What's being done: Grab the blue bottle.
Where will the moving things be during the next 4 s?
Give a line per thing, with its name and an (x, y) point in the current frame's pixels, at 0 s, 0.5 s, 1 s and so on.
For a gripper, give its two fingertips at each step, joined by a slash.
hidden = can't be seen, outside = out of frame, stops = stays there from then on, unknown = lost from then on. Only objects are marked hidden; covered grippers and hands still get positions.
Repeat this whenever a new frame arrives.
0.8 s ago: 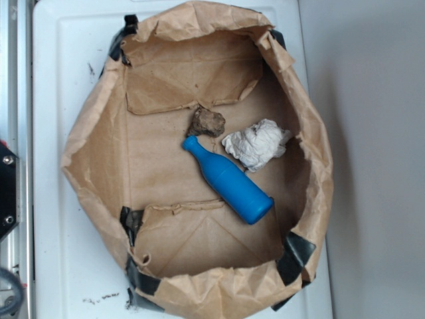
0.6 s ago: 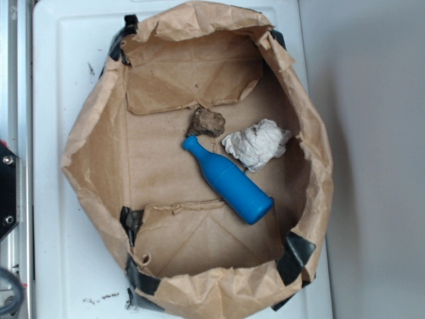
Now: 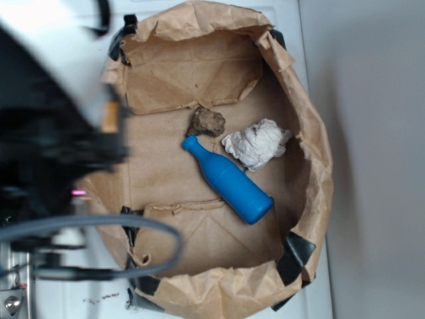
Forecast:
crumpled white paper: (256, 144) hidden hidden (256, 144) (256, 144) (256, 144) (259, 136) (262, 125) (266, 115)
black robot gripper: (100, 106)/(90, 176) (245, 123)/(232, 189) (227, 140)/(212, 204) (212, 153)/(195, 216) (209, 152)/(194, 215) (205, 152)/(192, 214) (217, 148)/(203, 210) (232, 143)/(218, 204) (248, 138)/(233, 198)

